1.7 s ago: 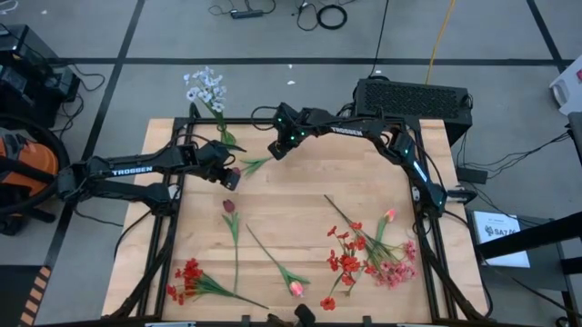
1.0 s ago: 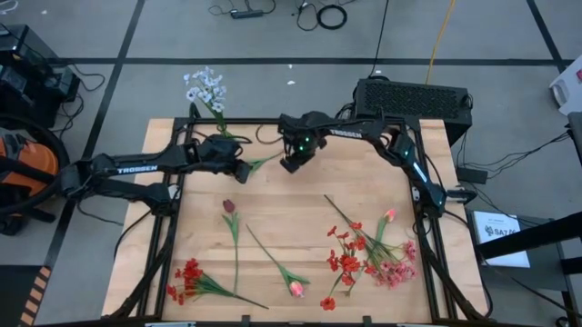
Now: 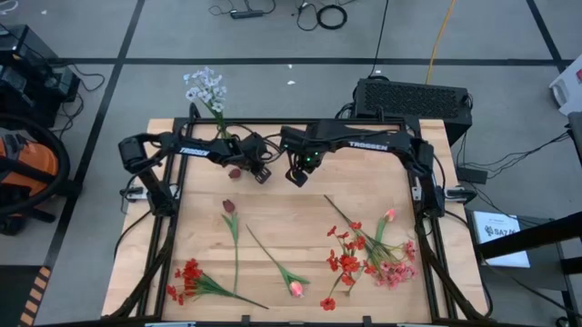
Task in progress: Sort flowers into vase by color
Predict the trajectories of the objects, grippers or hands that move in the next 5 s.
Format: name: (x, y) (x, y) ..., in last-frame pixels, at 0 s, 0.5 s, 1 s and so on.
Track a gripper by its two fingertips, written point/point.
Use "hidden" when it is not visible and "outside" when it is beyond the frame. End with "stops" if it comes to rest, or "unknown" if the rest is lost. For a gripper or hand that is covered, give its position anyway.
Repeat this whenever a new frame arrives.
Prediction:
dark purple tulip: (264, 163) (266, 174) (268, 185) (270, 194) (272, 196) (272, 196) (274, 183) (298, 168) (335, 158) (360, 167) (367, 204)
robot's left gripper: (261, 165)/(264, 167) (271, 196)/(271, 200) (267, 189)/(268, 192) (226, 193)/(228, 196) (216, 191)/(217, 195) (215, 184)/(216, 189) (215, 182)/(216, 186) (221, 182)/(222, 186) (225, 180)/(227, 184) (229, 178)/(231, 183) (230, 182)/(231, 187)
robot's right gripper: (305, 168)/(305, 168) (304, 168)/(304, 168) (303, 172)/(303, 172) (285, 182)/(285, 182) (269, 195)/(268, 190) (269, 198)/(266, 189) (270, 192)/(270, 192) (274, 148)/(274, 148) (333, 136)/(333, 136) (357, 182)/(357, 182) (378, 215)/(378, 215)

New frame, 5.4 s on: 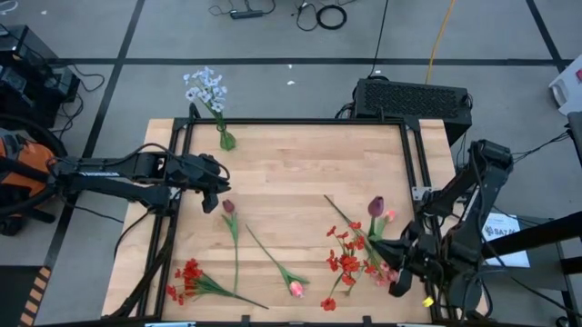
dark purple tulip: (373, 233) (366, 247) (359, 258) (360, 258) (358, 259) (355, 267) (353, 275) (354, 273) stops
robot's right gripper: (372, 240)/(372, 240) (367, 251)/(367, 251) (357, 257)/(357, 257) (357, 258)/(357, 258) (356, 260)/(356, 260) (354, 268)/(354, 268) (354, 272)/(354, 272) (353, 264)/(353, 263) (356, 270)/(356, 261) (371, 270)/(370, 262) (388, 276)/(387, 275)

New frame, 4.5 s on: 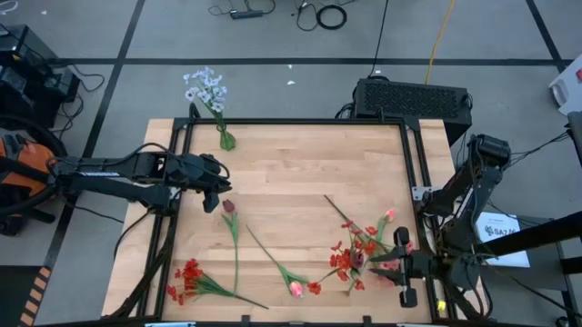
pink flower bunch: (381, 253) (381, 253) (381, 253) (381, 253) (381, 253) (381, 253) (381, 253) (381, 253) (383, 245) (376, 230) (351, 219)
pink tulip: (376, 243) (376, 243) (376, 243) (376, 243) (376, 243) (376, 243) (376, 243) (376, 243) (376, 238) (371, 225) (356, 214)
robot's left gripper: (231, 183)/(232, 187) (231, 183)/(232, 187) (234, 180)/(235, 184) (267, 186)/(268, 191) (306, 189)/(305, 194) (336, 200)/(334, 204) (339, 208)/(337, 212) (338, 204)/(335, 208) (327, 207)/(326, 208) (312, 208)/(312, 208) (281, 192)/(281, 192)
robot's right gripper: (371, 270)/(370, 262) (388, 276)/(387, 275) (383, 230)/(383, 230) (375, 201)/(375, 201) (353, 180)/(353, 180) (348, 163)/(348, 163) (349, 148)/(349, 148) (350, 146)/(350, 146) (350, 144)/(350, 144) (350, 144)/(350, 144) (349, 153)/(349, 153)

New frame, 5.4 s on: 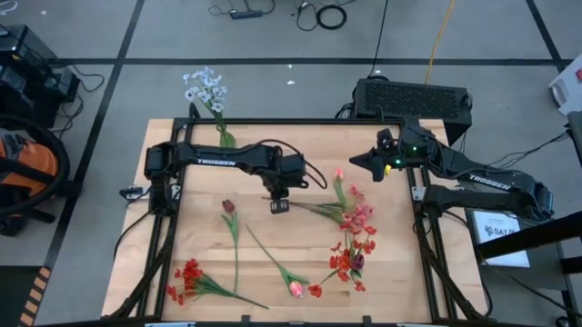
pink flower bunch: (332, 210) (332, 210) (332, 210) (329, 209) (305, 197) (276, 172) (277, 135) (263, 114) (234, 111) (208, 106) (188, 97)
pink tulip: (344, 205) (344, 205) (344, 205) (342, 205) (323, 199) (295, 186) stops
robot's left gripper: (285, 193)/(285, 195) (306, 187)/(306, 195) (313, 198)/(312, 206) (309, 204)/(308, 211) (283, 197)/(283, 197) (258, 182)/(258, 182) (258, 139)/(258, 139) (261, 137)/(261, 137) (236, 138)/(236, 138) (222, 129)/(222, 129) (201, 117)/(201, 117)

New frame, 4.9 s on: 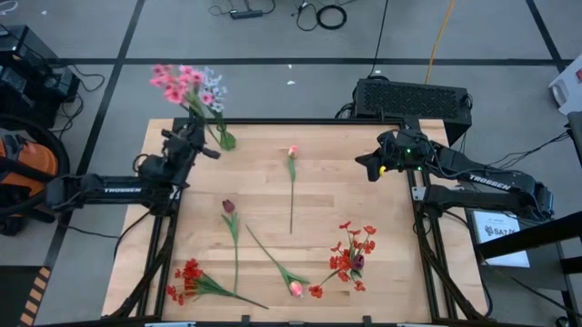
pink flower bunch: (190, 98) (179, 94) (186, 93) (193, 91) (202, 90) (212, 94) (218, 97) (220, 99) (222, 100) stops
robot's left gripper: (202, 117)/(202, 117) (196, 111)/(196, 111) (195, 106)/(195, 106) (201, 104)/(201, 104) (212, 108)/(212, 108) (218, 112)/(218, 112) (222, 116)/(222, 116) (222, 116)/(224, 117) (224, 118)/(229, 121) (219, 112)/(225, 117) (213, 112)/(219, 118)

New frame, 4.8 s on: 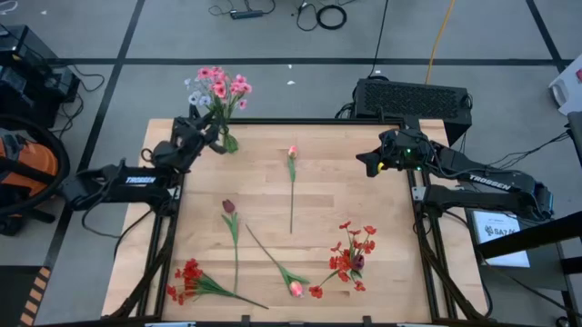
dark purple tulip: (234, 239) (234, 239) (234, 239) (234, 239) (234, 239) (234, 239) (234, 239) (234, 239) (229, 234) (246, 195) (285, 149)
robot's left gripper: (215, 111)/(221, 115) (226, 124)/(231, 130) (257, 157)/(261, 164) (259, 184)/(262, 190) (248, 211)/(251, 212) (242, 230)/(246, 231) (236, 238)/(243, 239) (233, 242)/(240, 243) (236, 243)/(237, 243) (241, 201)/(241, 201) (292, 151)/(292, 151)
robot's right gripper: (356, 156)/(356, 156) (356, 156)/(356, 156) (353, 158)/(353, 158) (354, 167)/(354, 167) (354, 167)/(354, 167) (355, 169)/(355, 169) (356, 170)/(356, 170) (357, 171)/(357, 171) (357, 172)/(357, 172) (370, 186)/(370, 186) (346, 162)/(346, 162)

